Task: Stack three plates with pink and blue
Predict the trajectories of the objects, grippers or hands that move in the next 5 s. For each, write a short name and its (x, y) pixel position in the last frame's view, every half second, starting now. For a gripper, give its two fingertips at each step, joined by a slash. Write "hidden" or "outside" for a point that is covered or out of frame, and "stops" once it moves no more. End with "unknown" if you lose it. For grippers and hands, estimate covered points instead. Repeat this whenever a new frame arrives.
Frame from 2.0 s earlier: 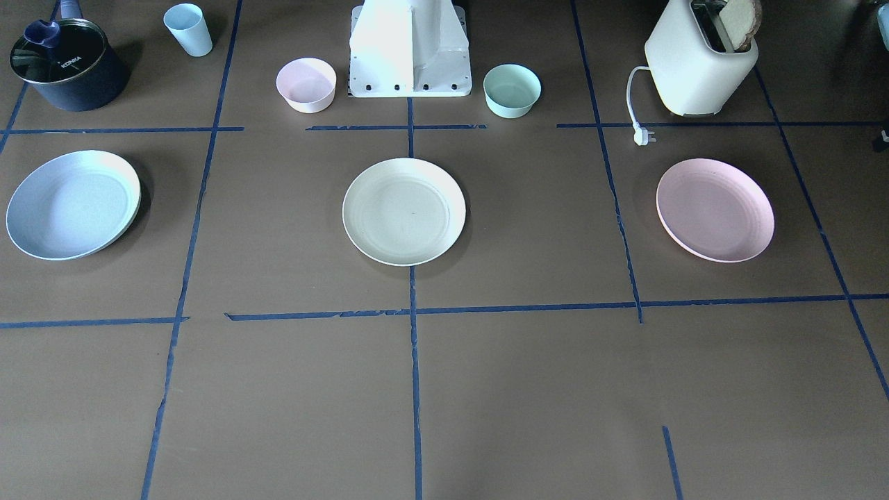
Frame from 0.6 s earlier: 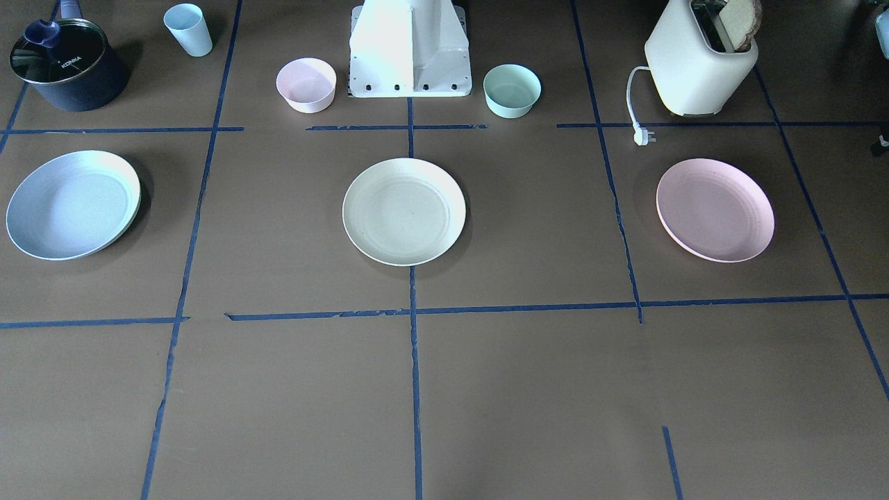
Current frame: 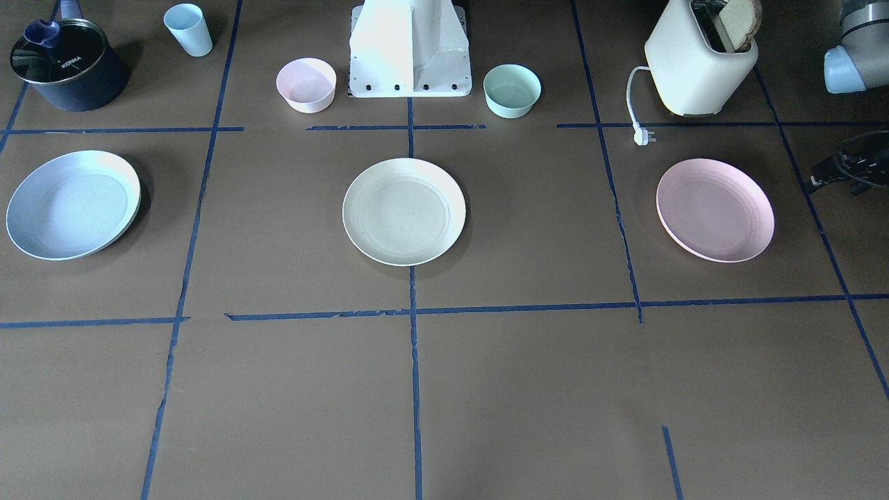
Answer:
pink plate: (715, 210) (715, 210) (715, 210) (640, 204) (538, 196) (437, 188) (398, 192) (398, 200) (400, 205) stops
robot's left gripper: (852, 192)/(809, 190) (801, 208)/(762, 208) (781, 214)/(750, 213) (735, 225)/(731, 225) (594, 215)/(592, 214) (466, 192)/(463, 191) (457, 198)/(455, 197) (466, 205)/(449, 201) (511, 196)/(469, 184) (536, 190)/(494, 179) (538, 186)/(496, 174)
robot's right gripper: outside outside outside outside outside outside outside outside outside (36, 216)/outside (43, 215)/(15, 221)

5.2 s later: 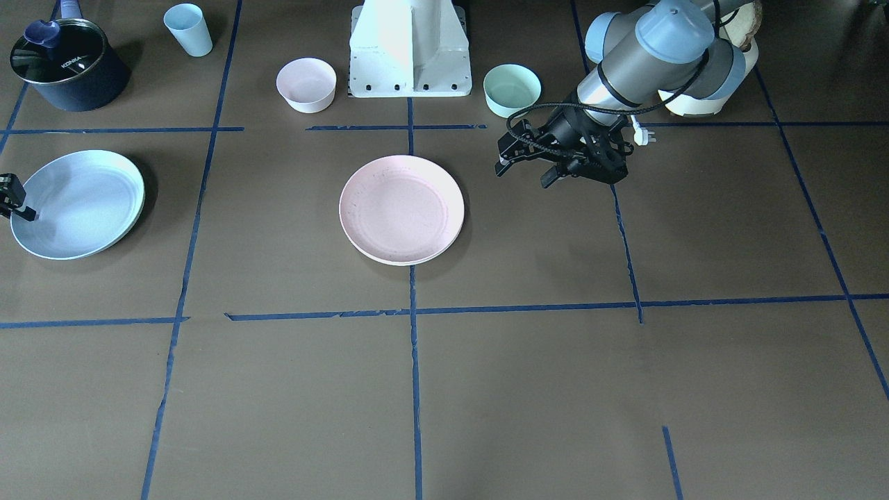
light blue plate: (78, 204) (151, 217) (273, 215) (365, 208) (379, 208) (392, 208) (401, 208) stops
robot's left gripper: (539, 185)/(496, 174) (546, 180)/(504, 169) (551, 178)/(509, 167) (552, 179)/(510, 168) (552, 179)/(510, 168) (552, 179)/(510, 168) (568, 185)/(526, 175) (665, 207)/(621, 197) (825, 200)/(770, 186) outside outside
robot's right gripper: (42, 216)/(28, 220) (72, 221)/(70, 222) (225, 228)/(223, 229) (321, 207)/(318, 207) (335, 206)/(333, 206) (339, 205)/(336, 205) (305, 198)/(272, 206) (139, 215)/(97, 224) outside outside outside

